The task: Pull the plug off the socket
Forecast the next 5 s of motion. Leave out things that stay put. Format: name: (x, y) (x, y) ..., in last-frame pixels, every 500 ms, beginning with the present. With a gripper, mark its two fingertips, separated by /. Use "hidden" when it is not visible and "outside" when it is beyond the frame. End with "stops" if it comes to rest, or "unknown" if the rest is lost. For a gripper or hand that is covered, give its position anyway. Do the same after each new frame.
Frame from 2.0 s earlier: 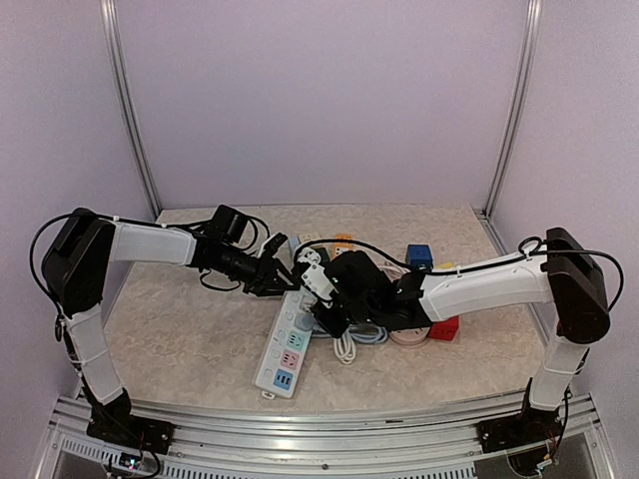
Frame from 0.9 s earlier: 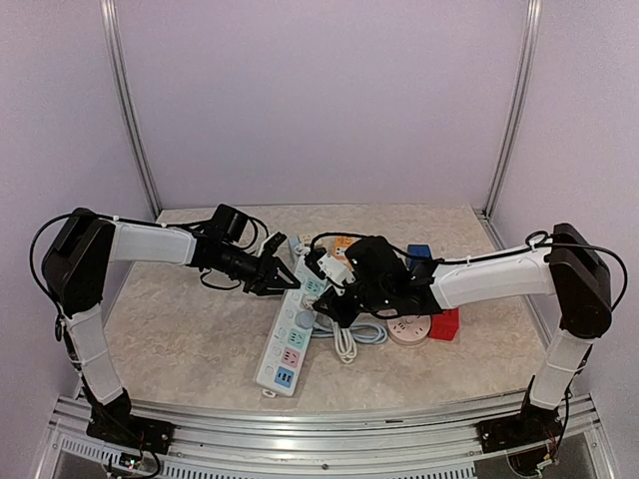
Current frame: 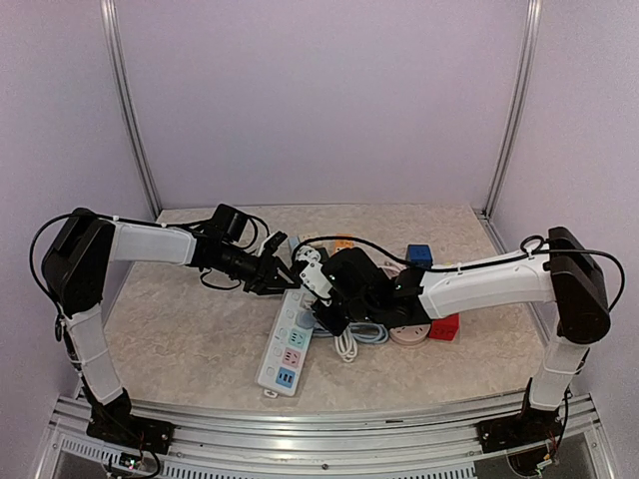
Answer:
white power strip with colored sockets: (294, 324) (292, 324) (286, 322) (278, 313) (267, 304) (264, 308) stops
white plug with cord: (309, 301) (316, 295) (331, 279) (359, 259) (383, 249) (376, 276) (352, 300) (352, 300) (352, 300) hidden hidden
round light blue plug with cord: (305, 319) (303, 319) (297, 316) (287, 307) (276, 297) (274, 300) stops
orange power strip: (341, 254) (341, 254) (343, 254) (345, 252) (346, 246) stops
robot's left gripper: (292, 290)/(297, 285) (292, 289)/(297, 285) (284, 291)/(290, 286) (278, 287)/(285, 282) (260, 270)/(266, 265) (257, 274)/(263, 269) stops
robot's right gripper: (316, 306)/(321, 299) (316, 305)/(321, 299) (330, 287)/(335, 282) (351, 259)/(357, 255) (382, 252)/(389, 249) (375, 267)/(392, 259) (356, 260)/(381, 245) (289, 302)/(304, 279) (271, 310)/(283, 286) (269, 317)/(278, 294) (273, 318)/(282, 297)

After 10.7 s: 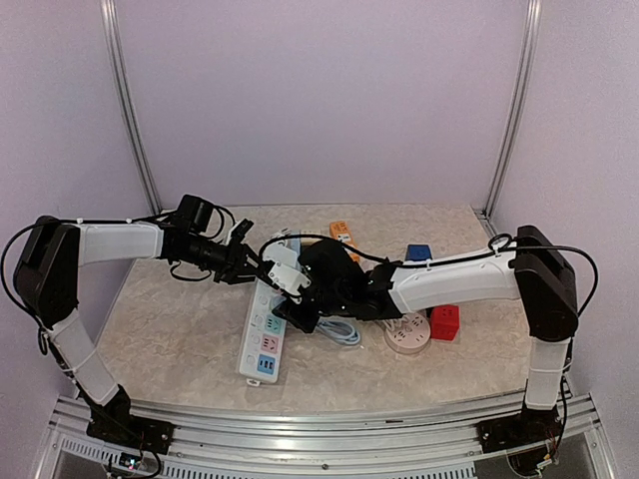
white power strip with colored sockets: (269, 312) (269, 310) (269, 309) (269, 309) (268, 309) (268, 308) (268, 308) (267, 309) (261, 307) (247, 303) (239, 306)
round light blue plug with cord: (279, 304) (279, 303) (279, 302) (280, 301) (280, 300) (279, 300) (279, 300) (281, 300) (289, 292) (301, 289) (309, 329)
light blue power strip: (295, 254) (295, 254) (295, 254) (295, 254) (295, 254) (295, 254) (295, 254) (295, 254) (295, 254) (298, 258) (302, 281)
beige cube adapter: (312, 237) (312, 237) (312, 237) (312, 237) (312, 237) (312, 237) (312, 237) (312, 237) (311, 237) (310, 238) (315, 262)
dark green cube adapter: (310, 257) hidden hidden (310, 257) (310, 257) hidden hidden (310, 257) (310, 257) hidden (319, 281)
robot's left gripper: (262, 276)/(268, 271) (263, 274)/(268, 269) (263, 273)/(268, 268) (262, 273)/(267, 268) (262, 274)/(267, 268) (260, 274)/(266, 269) (260, 273)/(266, 268) (260, 274)/(266, 269) (253, 274)/(260, 270) (238, 270)/(244, 265) (228, 277)/(234, 270)
robot's right gripper: (276, 311)/(284, 299) (277, 310)/(285, 296) (277, 308)/(285, 295) (278, 306)/(285, 294) (278, 305)/(286, 294) (276, 308)/(284, 295) (276, 307)/(284, 295) (278, 306)/(286, 295) (285, 298)/(293, 288) (297, 296)/(306, 286) (304, 335)/(313, 323)

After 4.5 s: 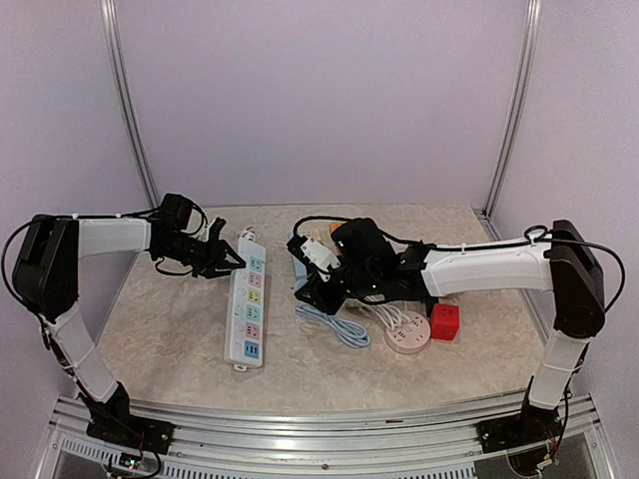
white power strip with colored sockets: (247, 302) (239, 306) (233, 315) stops
round light blue plug with cord: (302, 288) (309, 332) (318, 327) (305, 350) (305, 350) (305, 351) (306, 351) (308, 348) (293, 340) (280, 354) (280, 361)
light blue power strip: (299, 258) (302, 282) (305, 286) (305, 286) (305, 286) hidden hidden (303, 278) (285, 246) (268, 245) (263, 244)
beige cube adapter: (310, 238) (316, 263) (313, 263) (313, 263) hidden hidden hidden hidden (290, 211) (271, 208) (265, 207)
dark green cube adapter: hidden (319, 281) (319, 282) hidden hidden hidden hidden hidden hidden (285, 235) (280, 234)
robot's left gripper: (238, 270)/(244, 265) (228, 277)/(234, 270) (215, 280)/(231, 266) (192, 251)/(216, 234) (191, 236)/(212, 218) (193, 235)/(213, 216) (195, 235)/(214, 215) (215, 240)/(230, 221) (246, 241)/(252, 224) (250, 246)/(255, 229) (251, 242)/(254, 231)
robot's right gripper: (297, 296)/(306, 286) (304, 335)/(313, 323) (313, 335)/(324, 324) (304, 291)/(335, 272) (296, 301)/(324, 288) (299, 309)/(322, 298) (309, 308)/(318, 304) (313, 302)/(322, 299) (282, 270)/(293, 266) (271, 273)/(281, 269) (267, 273)/(278, 268)

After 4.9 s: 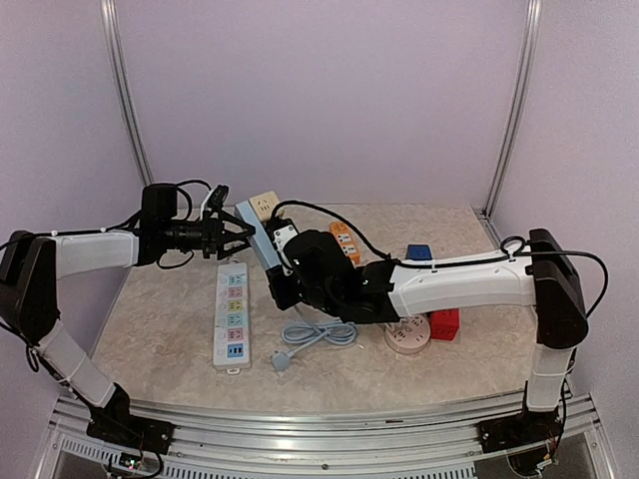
round light blue plug with cord: (281, 360) (279, 363) (277, 364) (275, 366) (267, 376) (270, 410) (267, 410) (267, 414) (267, 417) (266, 420) (259, 411)
light blue power strip: (264, 244) (258, 244) (256, 244) (249, 246) (257, 245) (269, 262) (268, 262) (268, 265) stops
beige cube adapter: (266, 208) (260, 206) (258, 207) (252, 212) (269, 205) (285, 220) (285, 219) (285, 222) (286, 225) (291, 227) (293, 227)
dark green cube adapter: (281, 235) (275, 234) (273, 234) (270, 240) (283, 243) (297, 265) (296, 266) (296, 269) stops
robot's left gripper: (251, 243)/(254, 231) (251, 242)/(254, 230) (251, 239)/(251, 231) (244, 243)/(246, 235) (257, 237)/(256, 235) (274, 252)/(269, 253) (273, 252)/(267, 253) (274, 254)/(267, 256) (274, 258)/(268, 260) stops
robot's right gripper: (268, 273)/(278, 268) (263, 272)/(273, 267) (262, 273)/(273, 267) (266, 256)/(308, 236) (294, 217)/(318, 202) (291, 221)/(306, 211) (287, 227)/(296, 220) (287, 228)/(291, 224) (290, 233)/(293, 229) (294, 235)/(299, 230) (295, 235)/(301, 230)

